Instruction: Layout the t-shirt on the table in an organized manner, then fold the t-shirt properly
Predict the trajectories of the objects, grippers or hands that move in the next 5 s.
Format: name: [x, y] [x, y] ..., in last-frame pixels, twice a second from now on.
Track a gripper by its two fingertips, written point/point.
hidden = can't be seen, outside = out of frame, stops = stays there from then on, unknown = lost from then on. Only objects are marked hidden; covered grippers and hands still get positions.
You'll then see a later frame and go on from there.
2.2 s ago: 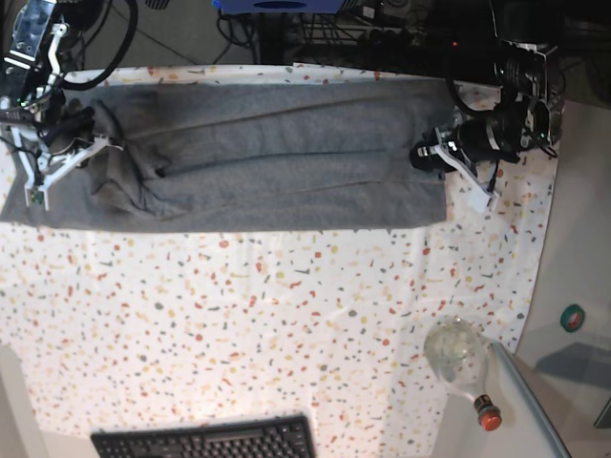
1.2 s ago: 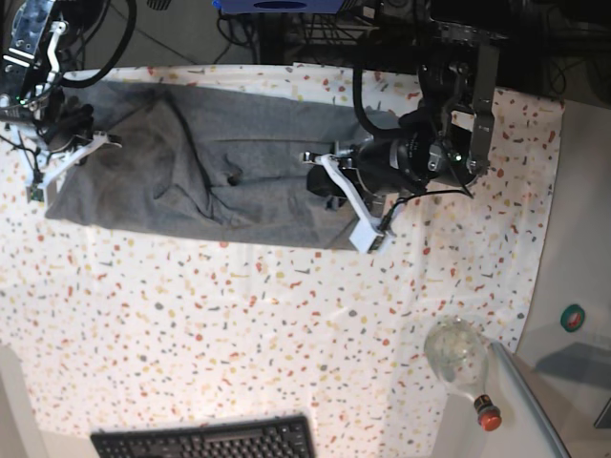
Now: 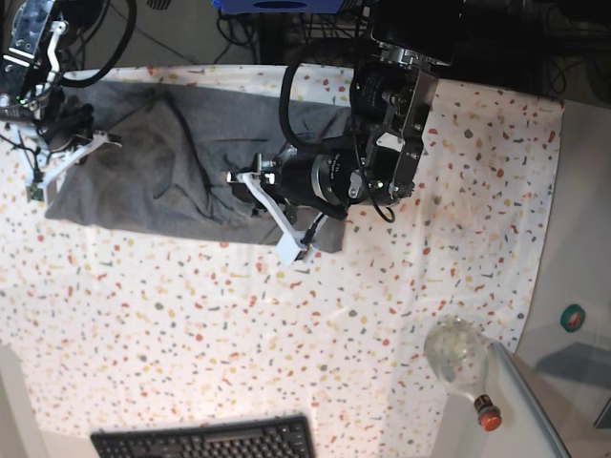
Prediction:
robot's left gripper: [243, 195]/[238, 195] [243, 195]/[238, 195] [233, 181]/[202, 182] [316, 272]/[292, 280] [595, 152]/[595, 152] [609, 128]/[609, 128] [608, 126]/[608, 126] [608, 127]/[607, 127] [607, 127]/[607, 127] [602, 124]/[602, 124] [601, 123]/[601, 123]
robot's right gripper: [79, 166]/[79, 166] [79, 166]/[79, 166] [79, 165]/[79, 165] [109, 192]/[109, 192] [209, 173]/[173, 172] [231, 148]/[197, 147] [220, 145]/[218, 145] [212, 161]/[211, 161] [203, 159]/[201, 159] [184, 166]/[182, 166] [191, 178]/[164, 173]

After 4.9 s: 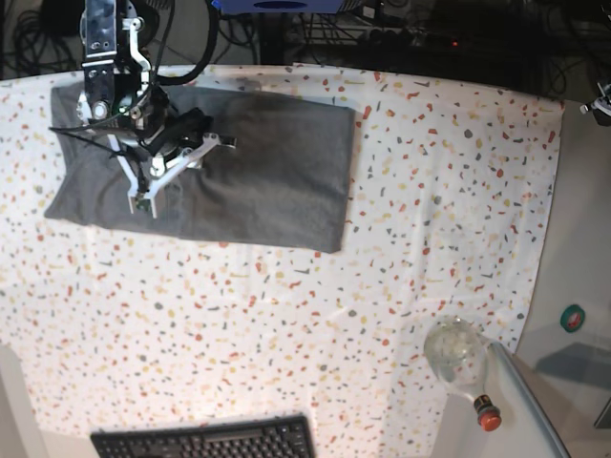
grey t-shirt: [202, 164] [202, 164] [193, 164] [193, 164] [193, 164] [193, 164] [192, 166] [196, 171] [214, 176] [234, 180] [243, 180]
robot's left gripper: [602, 124]/[602, 124] [598, 126]/[597, 126] [574, 129]/[573, 129] [453, 174]/[452, 174] [418, 192]/[418, 192] [362, 198]/[362, 198] [323, 194]/[323, 194] [323, 193]/[323, 193] [312, 201]/[312, 201] stops
robot's right gripper: [196, 166]/[176, 163] [220, 202]/[220, 202] [142, 214]/[142, 214] [72, 183]/[26, 170] [87, 175]/[49, 156] [84, 167]/[61, 156] [97, 166]/[79, 159] [94, 189]/[91, 188] [130, 210]/[126, 209] [199, 203]/[195, 203] [228, 200]/[224, 200]

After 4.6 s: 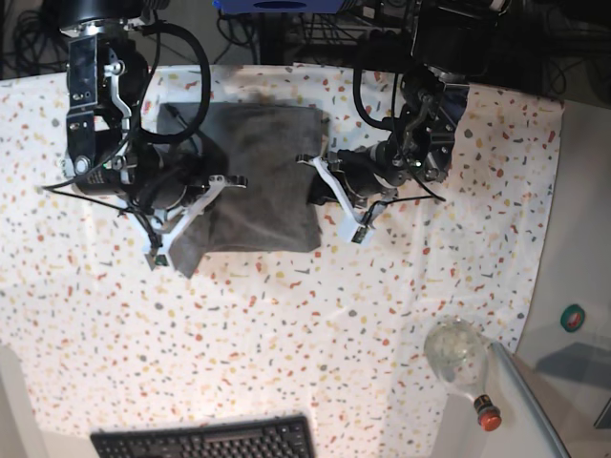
grey t-shirt: [238, 180] [244, 180] [248, 180] [248, 179] [248, 178] [248, 178] [248, 178] [248, 178] [248, 178] [253, 177] [260, 175]
robot's left gripper: [312, 200]/[312, 200] [314, 199]/[314, 199] [316, 200]/[315, 200] [360, 197]/[360, 197] [477, 157]/[477, 157] [490, 147]/[490, 147] [487, 157]/[487, 157] [429, 174]/[429, 174] [361, 188]/[306, 173] [314, 192]/[270, 185] [317, 210]/[315, 206]
robot's right gripper: [207, 209]/[202, 208] [232, 197]/[228, 197] [265, 194]/[252, 195] [293, 188]/[260, 195] [348, 218]/[314, 234] [258, 155]/[258, 156] [281, 141]/[281, 141] [284, 149]/[284, 149] [185, 172]/[185, 172] [180, 167]/[180, 167] [107, 187]/[107, 187]

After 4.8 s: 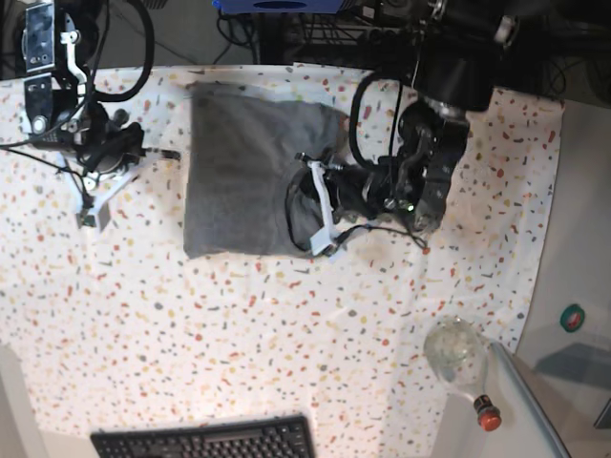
grey t-shirt: [260, 174] [260, 177] [261, 181] [262, 184] [256, 177] [250, 190] [250, 190] [249, 189] [247, 185] [247, 181] [252, 180]
robot's left gripper: [313, 188]/[308, 186] [272, 250]/[272, 245] [229, 239]/[228, 234] [255, 231]/[255, 226] [242, 229]/[242, 224] [233, 257]/[232, 230] [270, 342]/[254, 305] [317, 158]/[317, 158] [324, 149]/[324, 149] [319, 149]/[318, 149] [378, 73]/[378, 73]
robot's right gripper: [140, 179]/[139, 179] [81, 184]/[81, 184] [82, 175]/[82, 175] [84, 174]/[83, 174] [85, 165]/[85, 165] [85, 166]/[85, 166] [86, 169]/[86, 169] [199, 151]/[199, 152] [197, 143]/[197, 143] [191, 146]/[190, 146] [127, 73]/[126, 73]

